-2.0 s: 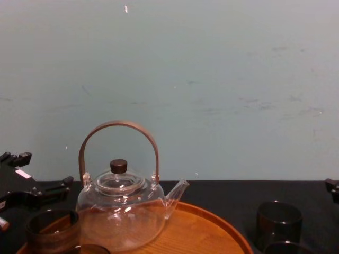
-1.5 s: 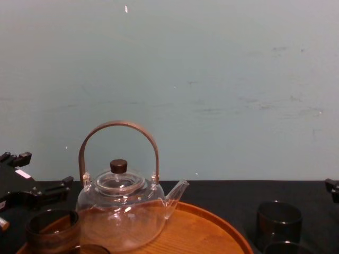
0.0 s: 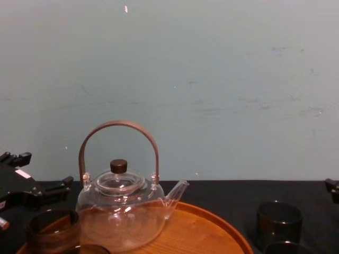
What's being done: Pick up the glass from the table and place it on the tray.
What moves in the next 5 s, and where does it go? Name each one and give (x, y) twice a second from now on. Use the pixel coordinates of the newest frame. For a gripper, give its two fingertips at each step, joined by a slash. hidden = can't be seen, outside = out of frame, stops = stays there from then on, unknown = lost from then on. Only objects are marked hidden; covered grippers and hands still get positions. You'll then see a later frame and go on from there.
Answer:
right gripper: (327, 184)/(336, 198) outside outside outside outside outside outside outside (318, 237)/(310, 253) (310, 238)/(302, 253) (303, 238)/(295, 253)

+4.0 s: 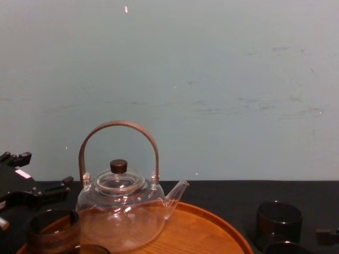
dark smoked glass cup: (288, 251) (288, 251) (288, 251) (288, 251) (288, 251) (288, 250) (288, 250) (288, 250) (297, 244) (278, 228) (258, 212)
right gripper: (318, 237)/(310, 253) (310, 238)/(302, 253) (303, 238)/(295, 253) (299, 238)/(290, 253) (296, 241)/(286, 253) (295, 244)/(284, 253) (294, 246)/(283, 253) (294, 246)/(283, 253) (300, 231)/(289, 253) (281, 206)/(268, 235) (261, 181)/(246, 216)

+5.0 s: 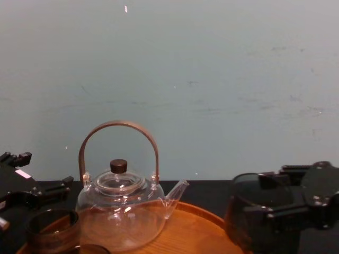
dark smoked glass cup: (258, 212) (226, 227) (198, 240) (191, 249) (190, 250) stops
right gripper: (261, 181)/(246, 216) (228, 201)/(210, 237) (200, 221)/(180, 253) (194, 242)/(174, 253) (195, 244)/(174, 253) (196, 245)/(174, 253) (196, 245)/(174, 253) (219, 240)/(197, 253) (247, 233)/(225, 253) (279, 224)/(256, 244) (312, 215)/(286, 235)

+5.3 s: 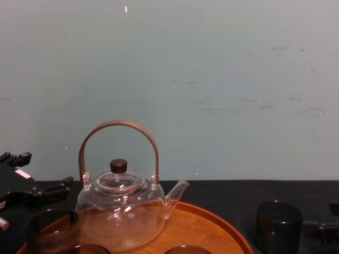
dark smoked glass cup: (279, 228) (279, 228) (278, 227) (277, 226) (277, 226) (276, 226) (276, 226) (276, 226) (282, 213) (278, 191) (251, 183)
right gripper: (331, 209)/(305, 229) (329, 214)/(300, 231) (316, 215)/(286, 233) (304, 214)/(274, 233) (295, 211)/(266, 230) (288, 208)/(261, 226) (287, 208)/(260, 226) (287, 208)/(260, 226) (293, 195)/(266, 212) (290, 171)/(265, 189) (261, 161)/(237, 182)

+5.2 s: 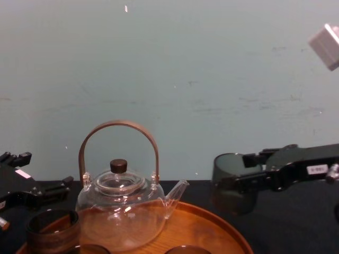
dark smoked glass cup: (236, 184) (217, 198) (211, 216) (207, 226) (208, 228) (209, 230) stops
right gripper: (245, 161)/(220, 184) (226, 175)/(203, 197) (220, 192)/(197, 215) (216, 204)/(195, 226) (216, 208)/(195, 232) (216, 212)/(196, 237) (219, 212)/(198, 236) (222, 210)/(201, 233) (255, 196)/(233, 219) (289, 178)/(266, 201) (307, 180)/(282, 202)

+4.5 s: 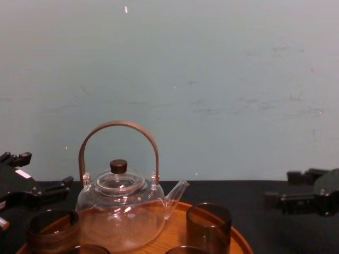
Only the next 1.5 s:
right gripper: (289, 178)/(266, 201) (307, 180)/(282, 202) (325, 183)/(297, 202) (338, 185)/(309, 203)

